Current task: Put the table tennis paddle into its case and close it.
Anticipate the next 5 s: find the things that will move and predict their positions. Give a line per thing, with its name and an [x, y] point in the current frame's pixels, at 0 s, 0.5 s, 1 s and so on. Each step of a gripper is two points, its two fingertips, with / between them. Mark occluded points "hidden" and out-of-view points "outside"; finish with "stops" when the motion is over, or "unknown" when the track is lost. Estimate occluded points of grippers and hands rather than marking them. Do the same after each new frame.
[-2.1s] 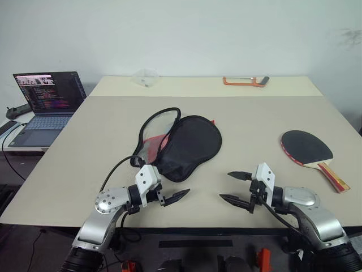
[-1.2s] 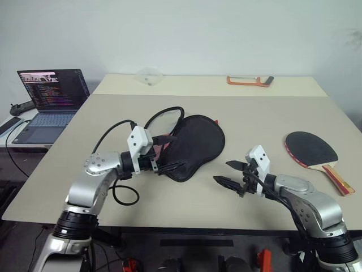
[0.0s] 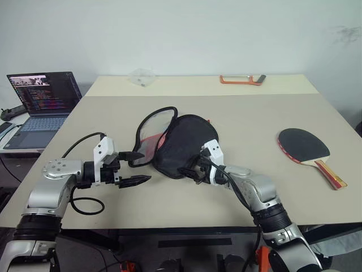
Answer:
black and red paddle case: [175, 142] [180, 141] [188, 142] [203, 146] [208, 145] [208, 146] [209, 147] [210, 147] [209, 147] stops
table tennis paddle: [309, 152] [309, 152] [311, 152] [308, 151] [308, 151] [308, 152] [309, 152] [309, 152] [308, 151] [304, 149] [273, 137]
left gripper: [145, 155]/[152, 177] [152, 152]/[159, 174] [162, 148]/[168, 171] [167, 148]/[174, 171] [167, 148]/[173, 171] [167, 149]/[173, 171] [177, 147]/[183, 171] [189, 147]/[194, 174] [199, 149]/[203, 178] [201, 150]/[205, 180] [190, 146]/[195, 173]
right gripper: [191, 159]/[177, 169] [198, 159]/[195, 162] [219, 152]/[218, 155] [245, 149]/[244, 151] [249, 140]/[245, 144] [258, 142]/[253, 147] [280, 140]/[269, 145] [301, 142]/[286, 150] [313, 152]/[298, 161] [312, 157]/[303, 163] [279, 152]/[276, 154]

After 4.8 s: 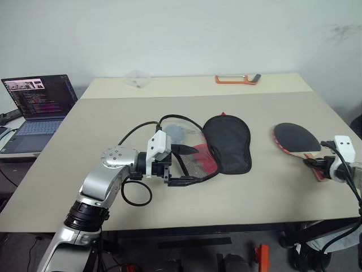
black and red paddle case: [205, 147] [208, 147] [205, 146] [203, 146] [203, 146] [203, 146] [207, 146] [225, 140] [230, 140] [231, 142] [228, 141]
table tennis paddle: [300, 145] [233, 124] [228, 131] [225, 137] [226, 136] [225, 138] [230, 139] [233, 140] [233, 139] [232, 139] [228, 139]
left gripper: [199, 151]/[203, 180] [176, 138]/[182, 163] [176, 139]/[182, 164] [175, 139]/[183, 164] [175, 140]/[182, 165] [164, 142]/[174, 164] [158, 151]/[161, 157] [198, 130]/[199, 133] [199, 129]/[200, 132] [188, 133]/[189, 135] [187, 131]/[187, 134]
right gripper: [306, 159]/[303, 161] [239, 141]/[236, 143] [233, 147]/[230, 149] [228, 154]/[226, 156] [227, 147]/[221, 156] [225, 139]/[211, 149] [240, 143]/[228, 163] [262, 144]/[250, 165] [264, 142]/[249, 155] [259, 142]/[241, 147] [256, 144]/[239, 150]

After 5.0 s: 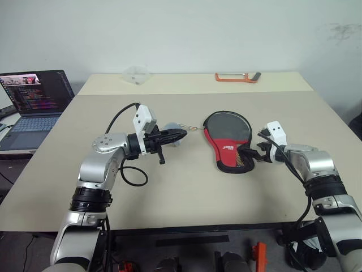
black and red paddle case: [228, 141] [225, 141] [202, 148] [190, 160] [193, 169] [196, 178] [197, 180] [197, 180] [196, 180] stops
table tennis paddle: [228, 139] [225, 138] [202, 145] [190, 156] [193, 164] [196, 171] [197, 173] [197, 173] [196, 173] stops
blue plush keychain: [173, 134] [169, 135] [162, 137] [155, 139] [158, 141] [160, 142] [160, 142] [161, 142] [161, 142] stops
left gripper: [187, 131]/[187, 134] [186, 131]/[186, 133] [175, 156]/[175, 159] [173, 165]/[173, 167] [174, 167]/[174, 170] [175, 170]/[175, 172] [175, 169]/[175, 172] [163, 157]/[166, 163] [147, 141]/[157, 152] [151, 139]/[161, 151] [156, 143]/[162, 149]
right gripper: [256, 144]/[239, 150] [240, 146]/[233, 148] [212, 155]/[209, 157] [199, 168]/[197, 170] [203, 178]/[201, 181] [207, 188]/[205, 191] [222, 185]/[211, 198] [208, 169]/[195, 186] [195, 162]/[182, 179] [195, 164]/[182, 180] [194, 160]/[181, 176]

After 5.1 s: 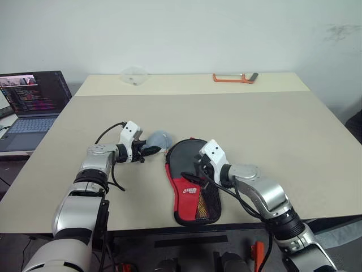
blue plush keychain: [158, 142] [159, 142] [161, 137] [170, 127] [178, 122] [188, 118] [201, 118] [217, 120] [231, 126] [247, 134] [252, 146]
left gripper: [158, 146]/[161, 148] [157, 146]/[159, 147] [159, 139]/[161, 141] [168, 128]/[170, 129] [175, 123]/[177, 124] [184, 118]/[186, 120] [197, 118]/[199, 120] [213, 120]/[215, 122] [228, 126]/[230, 128] [244, 133]/[246, 135] [250, 134]/[248, 149]
right gripper: [193, 158]/[180, 173] [190, 163]/[178, 177] [186, 169]/[174, 184] [186, 166]/[173, 181] [186, 166]/[173, 181] [185, 166]/[172, 181] [183, 169]/[169, 184] [180, 173]/[166, 188] stops

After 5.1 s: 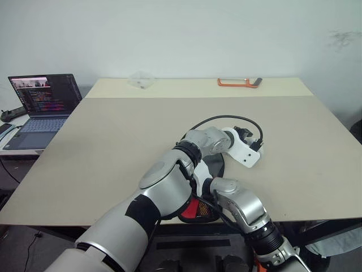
black and red paddle case: [198, 180] [196, 180] [196, 180] [197, 180] [196, 180] [196, 180] [196, 180] [198, 180] [200, 181] [206, 183] [209, 185]
table tennis paddle: [198, 173] [196, 173] [196, 173] [198, 173] [196, 173] [196, 173] [197, 173] [199, 173] [200, 174] [206, 176] [210, 179]
blue plush keychain: [253, 148] [250, 159] [253, 158] [256, 158] [253, 158] [254, 158] [255, 158] [254, 171] [252, 184] [254, 222] [258, 262]
left gripper: [251, 134]/[247, 152] [244, 122]/[236, 147] [221, 93]/[219, 117] [185, 100]/[194, 120] [190, 132]/[195, 151] [201, 155]/[205, 169] [201, 158]/[205, 173] [202, 158]/[206, 173] [203, 159]/[207, 174] [213, 160]/[217, 175] [224, 162]/[227, 176]
right gripper: [180, 173]/[166, 189] [178, 173]/[163, 188] [178, 172]/[163, 188] [193, 163]/[179, 182] [240, 140]/[224, 155] [264, 137]/[247, 147] [253, 151]/[244, 160] [254, 167]/[248, 173] [255, 184]/[252, 187] [258, 223]/[256, 225] [264, 264]/[261, 264]

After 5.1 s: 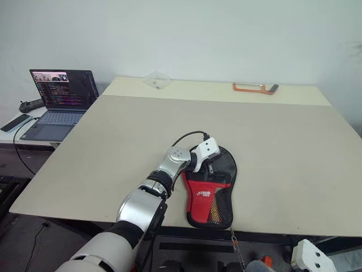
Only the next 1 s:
blue plush keychain: [259, 270] [223, 239] [228, 247]
left gripper: [226, 162]/[229, 176] [217, 160]/[221, 175] [197, 153]/[203, 174]
right gripper: [265, 271]/[262, 271] [260, 195]/[249, 219] [240, 154]/[228, 171]

